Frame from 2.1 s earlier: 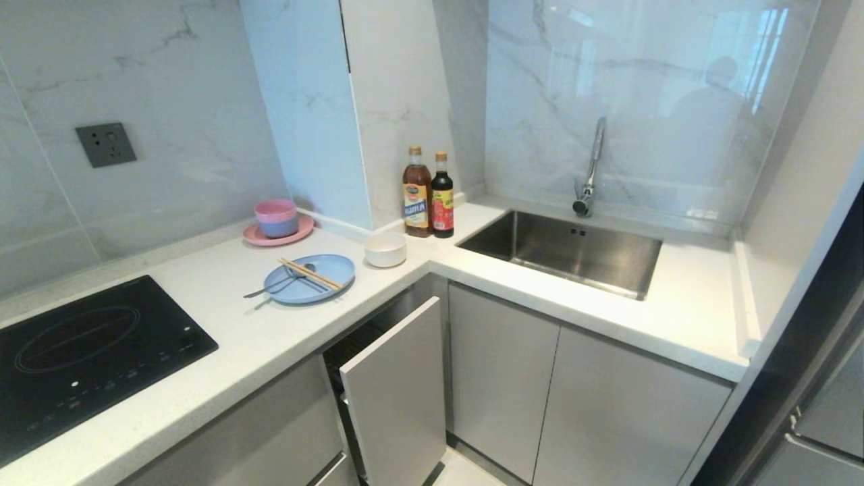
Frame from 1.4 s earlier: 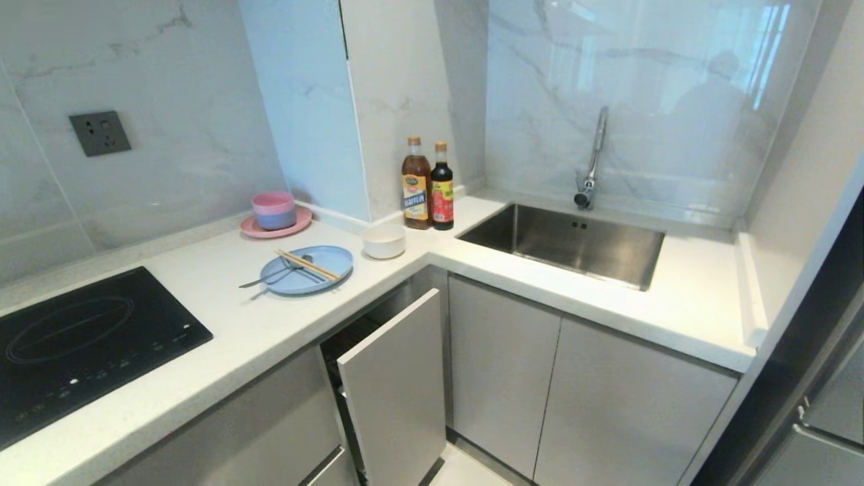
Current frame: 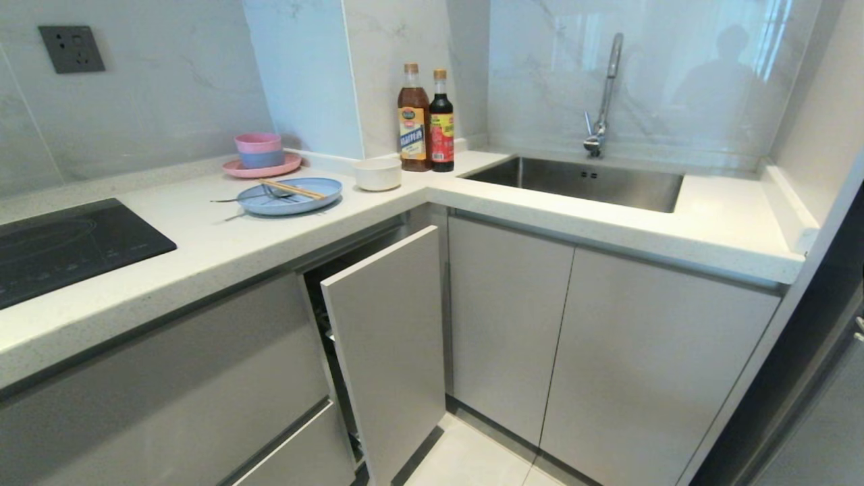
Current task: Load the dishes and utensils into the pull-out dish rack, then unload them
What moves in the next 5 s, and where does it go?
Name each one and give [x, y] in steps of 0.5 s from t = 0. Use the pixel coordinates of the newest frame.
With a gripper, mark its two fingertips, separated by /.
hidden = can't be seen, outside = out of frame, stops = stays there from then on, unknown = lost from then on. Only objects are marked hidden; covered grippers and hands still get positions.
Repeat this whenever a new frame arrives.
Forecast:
robot's left gripper: outside outside outside outside outside outside [249, 127]/[251, 127] [329, 216]/[330, 216] [341, 240]/[348, 241] [334, 245]/[371, 255] [339, 256]/[385, 268]

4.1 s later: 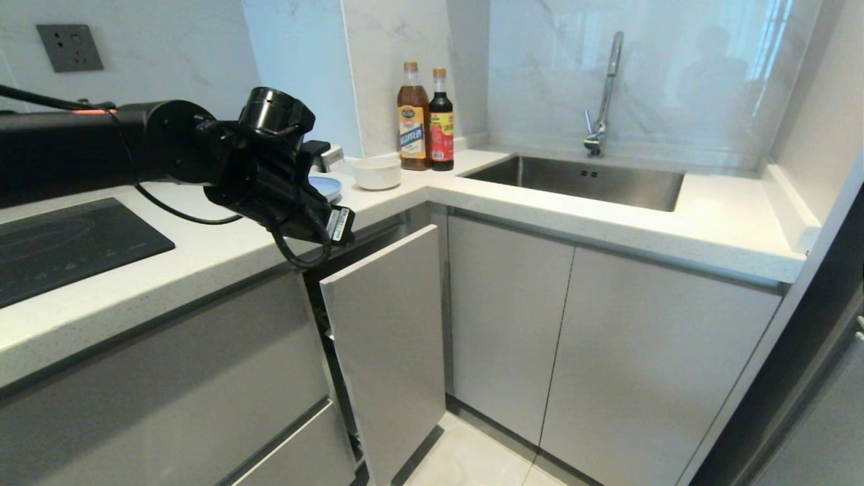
pull-out dish rack drawer: [374, 340] [374, 340] [374, 340] [374, 341] [382, 346] [405, 357] [427, 369] [445, 378] [452, 382] stops
robot's left gripper: [336, 240]/[355, 245] [335, 248]/[376, 259] [339, 259]/[385, 271] [351, 268]/[398, 280] [368, 274]/[417, 288] [403, 290]/[454, 307] [447, 314]/[502, 338] [452, 316]/[509, 342] [446, 302]/[506, 326] [437, 262]/[494, 281] [303, 179]/[306, 179]

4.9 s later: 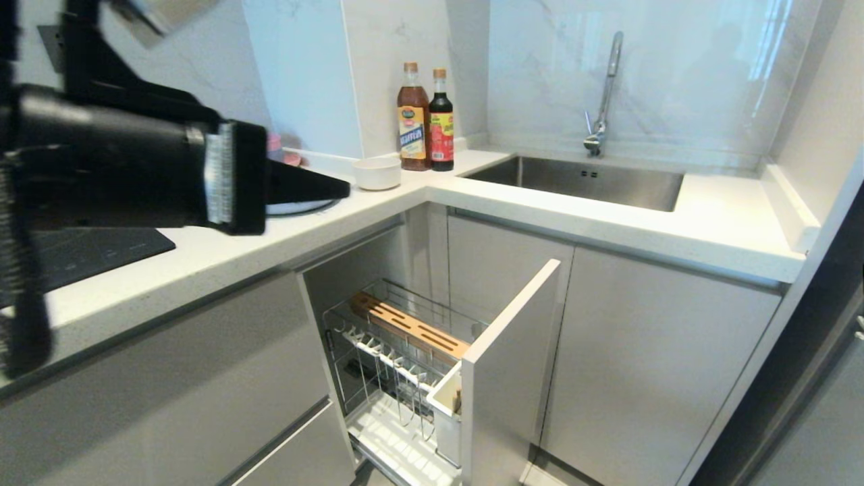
pull-out dish rack drawer: [452, 382] [452, 382] [452, 382] [452, 382] [452, 382] [452, 382] [452, 382] [452, 372] [452, 356] [452, 342] [452, 331]
wooden chopstick: hidden hidden [292, 190] [292, 190] [292, 190] [292, 190] [292, 190] [278, 172] [249, 143] [211, 110] [160, 71]
robot's left gripper: [340, 193]/[349, 196] outside outside outside outside stops

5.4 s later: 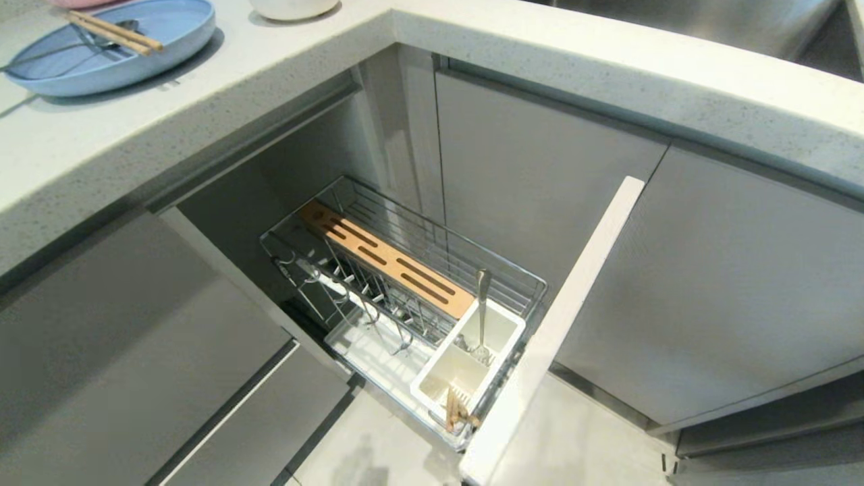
wooden chopstick: [111, 35] [78, 22] [46, 10] [24, 1] [24, 1] [24, 1] [24, 1] [24, 1] [24, 1] [24, 1] hidden

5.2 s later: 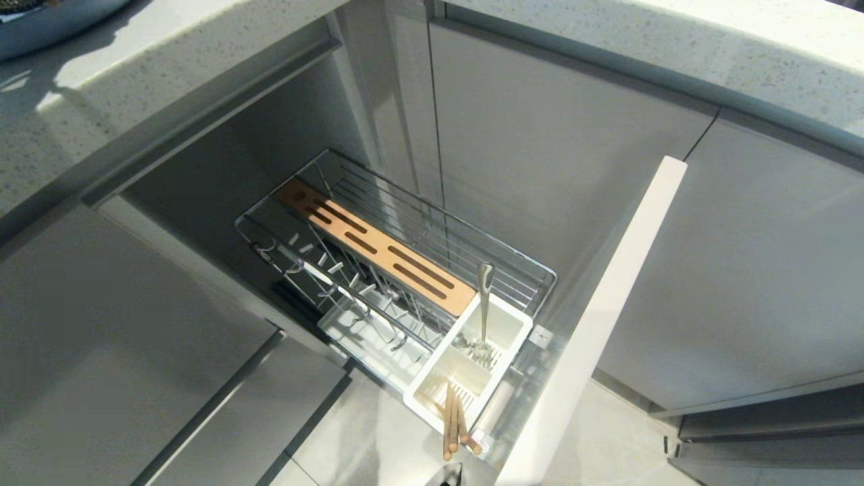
wooden chopstick: hidden hidden hidden hidden hidden hidden hidden hidden [169, 43] [183, 80] [182, 208]
robot's left gripper: outside outside [25, 3]/outside outside outside outside outside outside outside [249, 103]/[255, 97] [224, 246]/[229, 246]

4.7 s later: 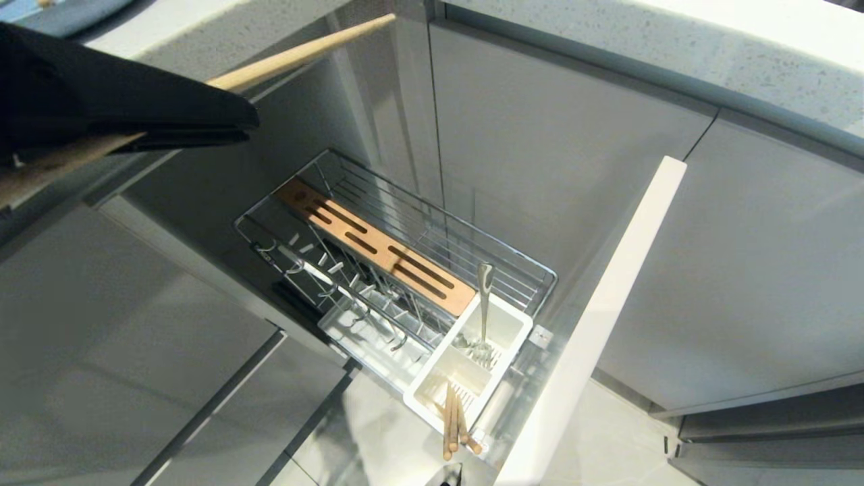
wooden chopstick: [189, 97] [178, 264] [218, 392] [295, 443] [333, 444] [347, 432] [367, 417] [388, 405] [402, 406] [410, 404] [414, 405]
robot's left gripper: [236, 126]/[242, 121] [207, 300]/[212, 303] [198, 444]/[202, 453] outside [310, 483]/outside [346, 445]/[351, 451] [386, 431]/[392, 437] [399, 420]/[404, 426] [409, 418]/[414, 423] [421, 415]/[426, 420] [424, 418]/[429, 422]

